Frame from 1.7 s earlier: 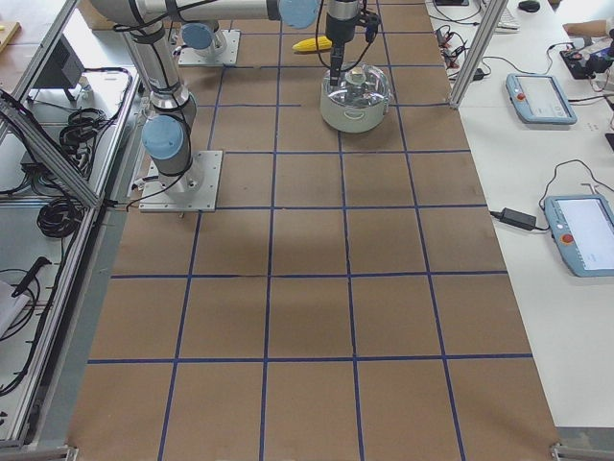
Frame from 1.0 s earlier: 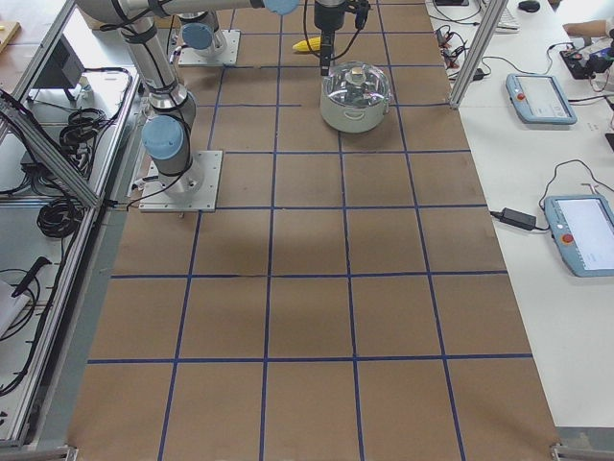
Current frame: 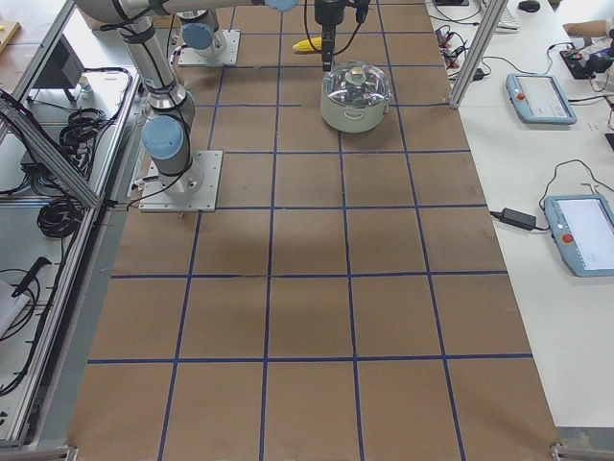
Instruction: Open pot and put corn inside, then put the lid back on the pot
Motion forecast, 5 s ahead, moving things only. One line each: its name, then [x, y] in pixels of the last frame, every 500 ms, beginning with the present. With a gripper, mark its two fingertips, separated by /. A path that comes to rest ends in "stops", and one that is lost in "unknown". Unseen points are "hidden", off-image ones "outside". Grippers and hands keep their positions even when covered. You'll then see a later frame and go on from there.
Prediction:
robot's left gripper: outside outside outside outside [319, 10]/[322, 20] [318, 21]/[324, 31] [322, 31]/[329, 40] [321, 34]/[328, 43] [321, 40]/[325, 46] [326, 35]/[328, 38] [326, 13]/[328, 16]
robot's right gripper: [329, 53]/[328, 72] [346, 55]/[350, 73] [367, 67]/[373, 84] [368, 66]/[372, 83] [362, 63]/[366, 79] [362, 63]/[365, 79] [359, 68]/[362, 84] [359, 69]/[362, 85] stops

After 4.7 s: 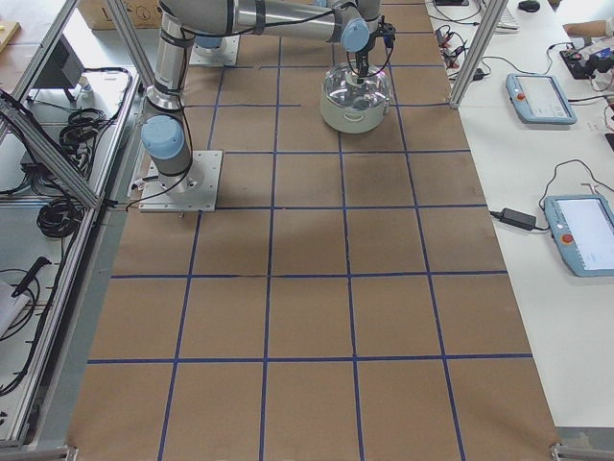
glass pot lid: [357, 84] [358, 79] [359, 74] [360, 69] [355, 68] [351, 66] [340, 71] [324, 83] [320, 84] [326, 84] [335, 85]
yellow corn cob: hidden hidden hidden hidden hidden hidden [344, 53] [353, 80] [360, 92] stops
robot's left gripper: [326, 28]/[329, 31] [326, 9]/[328, 11] [329, 2]/[330, 4] outside [333, 5]/[336, 7] [344, 25]/[347, 26] [358, 40]/[361, 41] [356, 49]/[368, 51] [352, 37]/[371, 43] outside/[360, 3] outside
robot's right gripper: [359, 74]/[361, 84] [359, 73]/[361, 82] [359, 71]/[361, 80] [364, 57]/[365, 65] [371, 49]/[373, 59] [363, 51]/[365, 60] [344, 57]/[346, 67] [329, 68]/[330, 78] [326, 68]/[326, 78] [327, 66]/[327, 77] [338, 70]/[339, 79]

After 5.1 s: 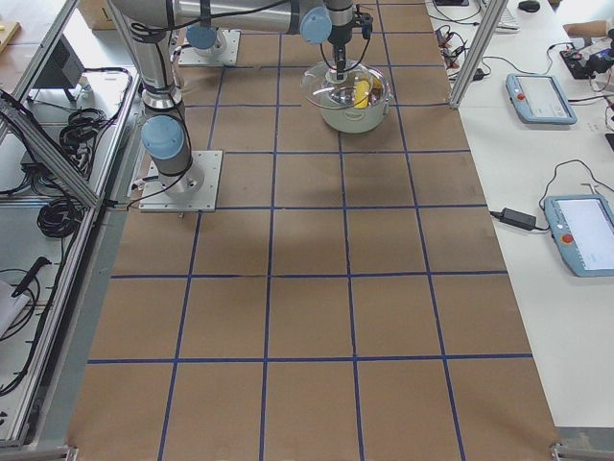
glass pot lid: [337, 85] [342, 86] [347, 87] [351, 87] [353, 87] [353, 87] stops
robot's right gripper: [339, 70]/[341, 80] [343, 74]/[344, 83] [351, 72]/[352, 81] [353, 73]/[354, 82] [354, 73]/[355, 82] [354, 74]/[355, 82] [356, 72]/[358, 81] [357, 72]/[358, 80] [357, 71]/[358, 80] [358, 65]/[360, 79] [357, 64]/[360, 80]

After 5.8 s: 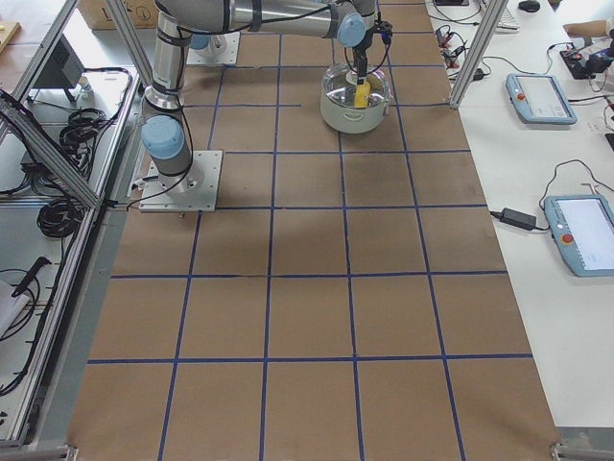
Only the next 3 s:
robot's right gripper: [357, 71]/[360, 85] [361, 66]/[365, 81] [379, 46]/[384, 61] [357, 49]/[361, 69] [323, 60]/[325, 80] [317, 62]/[318, 82] [316, 59]/[316, 79]

